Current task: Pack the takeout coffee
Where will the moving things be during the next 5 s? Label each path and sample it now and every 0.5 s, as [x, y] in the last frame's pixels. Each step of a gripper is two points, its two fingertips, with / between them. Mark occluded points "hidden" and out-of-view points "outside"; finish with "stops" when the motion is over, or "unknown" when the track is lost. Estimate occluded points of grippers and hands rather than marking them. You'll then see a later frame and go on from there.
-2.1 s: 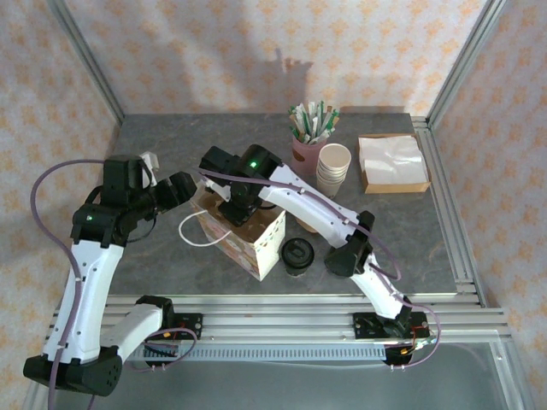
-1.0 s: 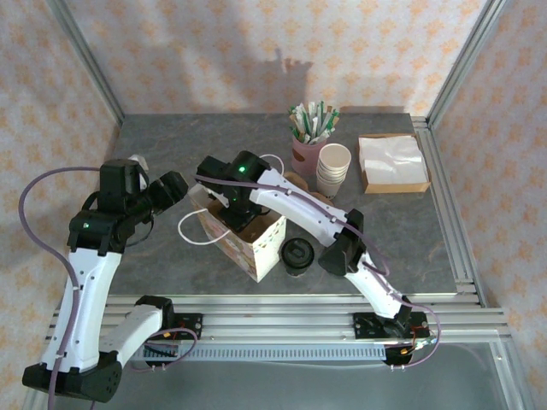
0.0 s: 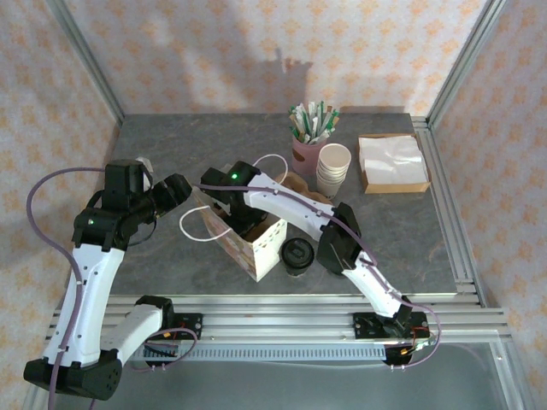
paper takeout bag: [242, 221] [241, 221] [240, 221] [239, 220] [239, 220] [238, 219] [236, 218] [233, 214] stops
robot's right gripper: [244, 235]/[250, 230] [245, 240]/[251, 235] [246, 244]/[251, 240] [247, 250]/[252, 245] [247, 250]/[253, 246] [245, 250]/[251, 246] [245, 250]/[251, 246] [230, 243]/[246, 232] [230, 236]/[248, 224] [223, 215]/[245, 201] [223, 180]/[248, 166]

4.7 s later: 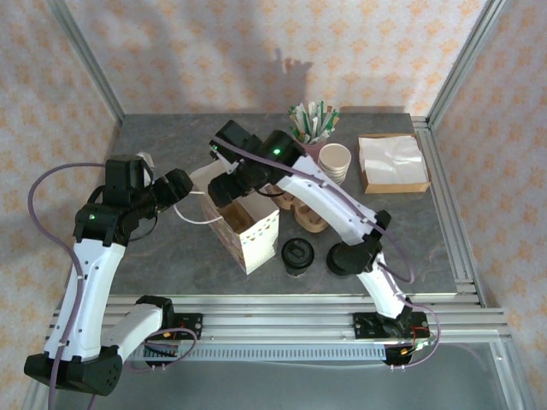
coffee cup with black lid: [297, 257] [297, 257] [297, 257] [297, 257] [297, 257] [297, 257] [297, 257] [297, 257] [302, 256] [311, 233] [312, 194]
robot's right gripper: [219, 197]/[243, 184] [242, 176]/[266, 162] [309, 229]/[332, 214] [297, 264]/[318, 248] [289, 261]/[310, 244] [286, 259]/[309, 241] [288, 260]/[309, 244] [288, 259]/[309, 244] [292, 259]/[309, 246] [304, 235]/[323, 224] [319, 192]/[342, 183]

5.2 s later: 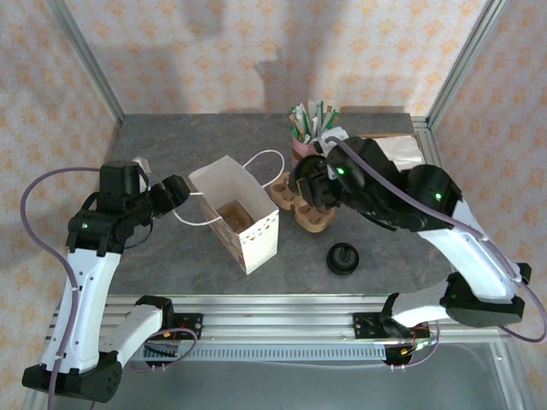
coffee cup with black lid: [309, 177] [285, 187] [262, 198] [238, 208] [237, 210] [237, 212] [238, 211] [239, 216] [240, 216] [241, 218] [243, 220]
robot's right gripper: [306, 181]/[329, 171] [240, 180]/[261, 167] [229, 201]/[248, 187] [234, 213]/[252, 201] [232, 217]/[250, 205] [234, 216]/[251, 205] [235, 218]/[252, 208] [241, 224]/[257, 212] [240, 226]/[256, 215] [243, 228]/[260, 217] [248, 231]/[264, 220]

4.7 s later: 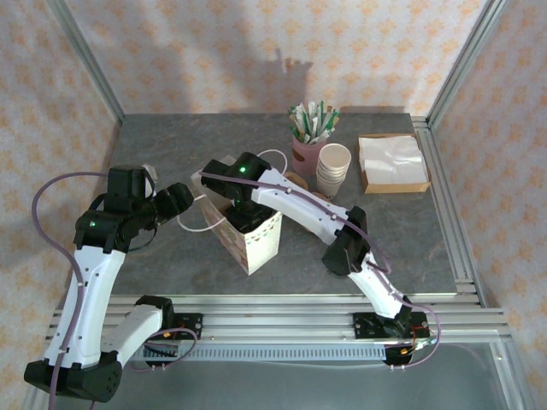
coffee cup with black lid: [242, 219] [244, 221] [246, 223] [247, 223] [247, 223] [248, 224] [250, 226] [252, 228] [253, 230] [255, 234] [256, 236]
robot's left gripper: [167, 209]/[188, 196] [167, 209]/[188, 196] [167, 209]/[188, 196] [169, 207]/[193, 194] [171, 198]/[197, 183] [187, 191]/[213, 181] [188, 190]/[209, 183] stops
robot's right gripper: [245, 229]/[261, 218] [248, 231]/[264, 220] [245, 231]/[262, 221] [247, 238]/[263, 228] [243, 231]/[260, 221] [244, 231]/[260, 221] [247, 237]/[262, 227] [247, 238]/[262, 229] [247, 240]/[263, 231] stops

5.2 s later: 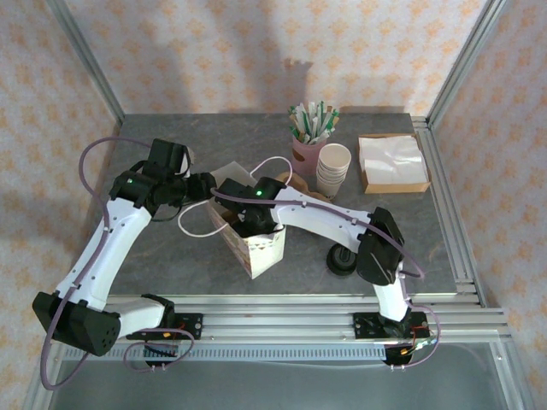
robot's left gripper: [195, 193]/[213, 188] [198, 194]/[216, 189] [198, 194]/[216, 189] [197, 194]/[216, 189] [197, 187]/[218, 181] [182, 182]/[209, 174] [157, 191]/[188, 182] [155, 201]/[186, 192] stops
robot's right gripper: [245, 242]/[262, 231] [238, 236]/[262, 222] [235, 223]/[264, 207] [237, 211]/[266, 196] [246, 201]/[277, 187] [277, 173]/[311, 161] [334, 141]/[366, 142] [350, 123]/[365, 128] [319, 123]/[335, 123] [307, 125]/[318, 120] [312, 116]/[312, 116]

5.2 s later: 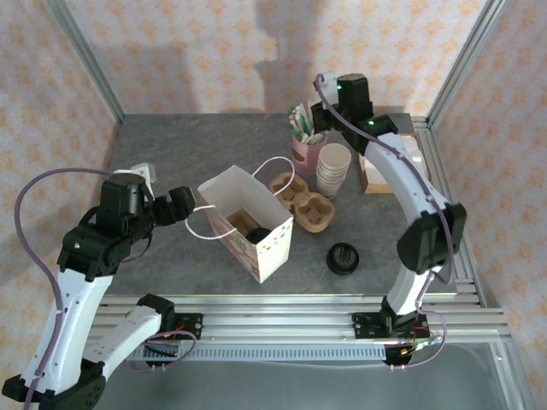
paper-wrapped straw: [312, 132] [315, 120] [284, 163] [253, 205] [235, 230] stops
white napkin: [392, 160] [392, 160] [392, 160] [392, 160] [392, 160] [392, 160] [392, 160] [392, 160] [395, 152] [397, 144] [400, 136]
robot's left gripper: [157, 203]/[187, 195] [172, 201]/[197, 195] [174, 200]/[196, 194] [174, 200]/[196, 195] [174, 200]/[196, 195] [176, 200]/[198, 195] [177, 202]/[200, 198] stops
robot's right gripper: [315, 108]/[315, 108] [337, 101]/[337, 101] [259, 179]/[259, 179] [231, 189]/[241, 180] [256, 168]/[271, 158] [381, 114]/[398, 117] [392, 146]/[406, 153] [386, 152]/[401, 158] [386, 162]/[395, 166] [390, 160]/[393, 161] [406, 134]/[406, 134]

